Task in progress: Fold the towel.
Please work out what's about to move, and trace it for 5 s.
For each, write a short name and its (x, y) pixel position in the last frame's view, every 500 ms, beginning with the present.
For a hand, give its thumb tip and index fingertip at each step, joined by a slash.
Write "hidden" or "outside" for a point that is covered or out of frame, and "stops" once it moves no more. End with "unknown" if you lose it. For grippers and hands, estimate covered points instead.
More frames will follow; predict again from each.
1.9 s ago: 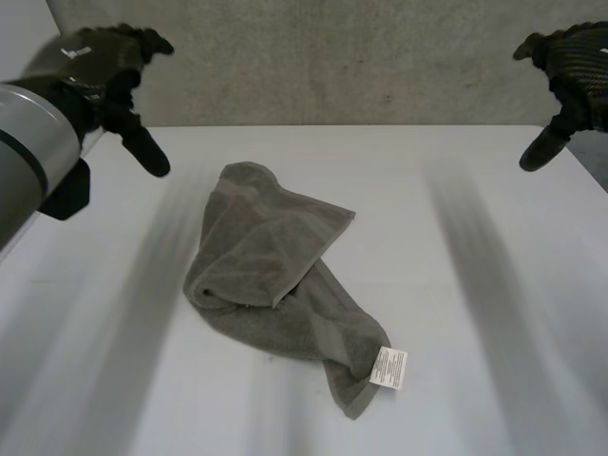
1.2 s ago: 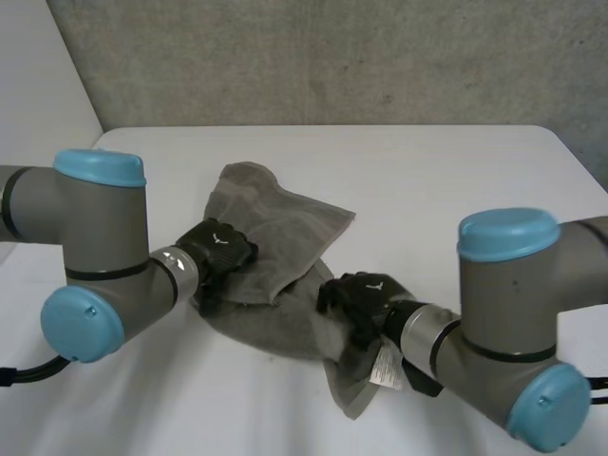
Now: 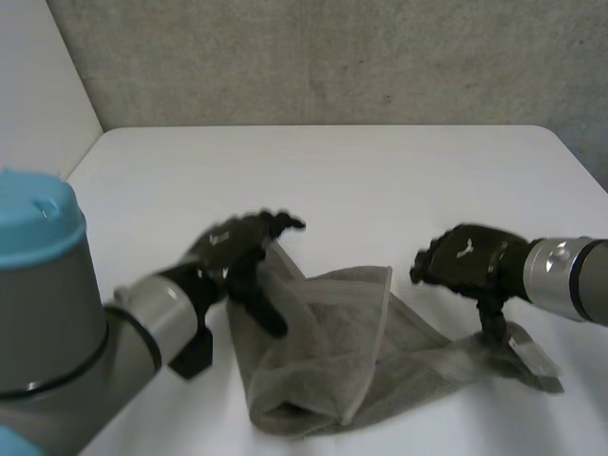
grey towel: (349, 353) (354, 359) (358, 362) (358, 360) (355, 357) (352, 353) (351, 349) (349, 344) (325, 316) (300, 247) (244, 84)
left hand: (281, 331)/(303, 226) (342, 301)/(370, 254) (373, 293)/(394, 278) (363, 281)/(378, 272) (339, 259)/(352, 247) (315, 237)/(327, 221) (306, 217)/(317, 201) (252, 193)/(270, 165) (158, 166)/(175, 140) (144, 71)/(154, 49) (133, 68)/(134, 49)
right hand: (496, 342)/(414, 279) (515, 326)/(460, 250) (518, 326)/(474, 245) (502, 334)/(456, 253) (480, 339)/(432, 259) (458, 345)/(409, 266) (454, 332)/(407, 254) (409, 304)/(361, 226) (336, 326)/(308, 297) (359, 191)/(335, 166) (408, 122)/(383, 103)

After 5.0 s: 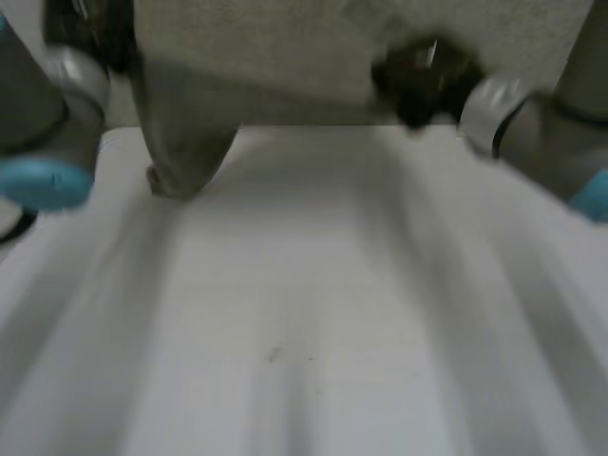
grey towel: (244, 84) (279, 161) (314, 238) (328, 269) (328, 271) (329, 272) (321, 267) (317, 266) (321, 183) (342, 266) (340, 274)
left hand: (133, 68)/(134, 49) (158, 174)/(169, 135) (183, 279)/(204, 220) (173, 330)/(209, 263) (158, 331)/(196, 275) (171, 321)/(194, 287) (144, 285)/(158, 263) (126, 263)/(138, 244) (52, 176)/(68, 143) (114, 223)/(131, 202) (112, 237)/(129, 218)
right hand: (408, 122)/(383, 103) (432, 213)/(405, 190) (457, 304)/(426, 278) (469, 343)/(437, 317) (469, 348)/(437, 324) (467, 351)/(436, 328) (470, 343)/(442, 319) (476, 338)/(454, 318) (581, 160)/(561, 133) (532, 201)/(500, 182) (531, 225)/(499, 206)

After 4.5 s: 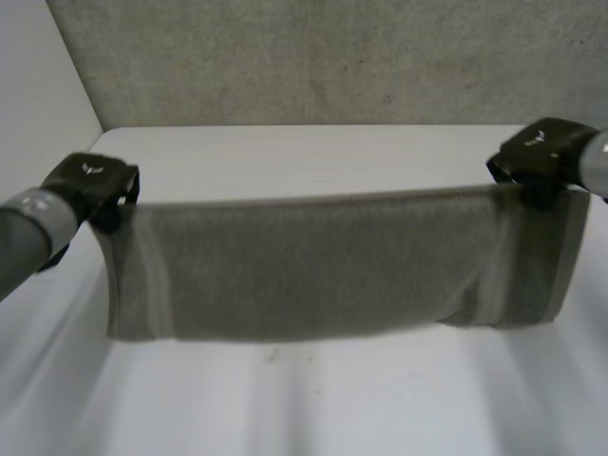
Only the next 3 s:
grey towel: (342, 266) (340, 274) (339, 281) (337, 289) (333, 275) (330, 267) (330, 267)
left hand: (114, 223)/(131, 202) (112, 237)/(129, 218) (110, 252)/(126, 233) (108, 266)/(123, 249) (134, 244)/(156, 194) (151, 233)/(170, 156) (154, 237)/(162, 147)
right hand: (532, 201)/(500, 182) (531, 225)/(499, 206) (529, 248)/(499, 229) (528, 272)/(499, 252) (514, 244)/(480, 198) (513, 263)/(480, 203) (524, 315)/(496, 260)

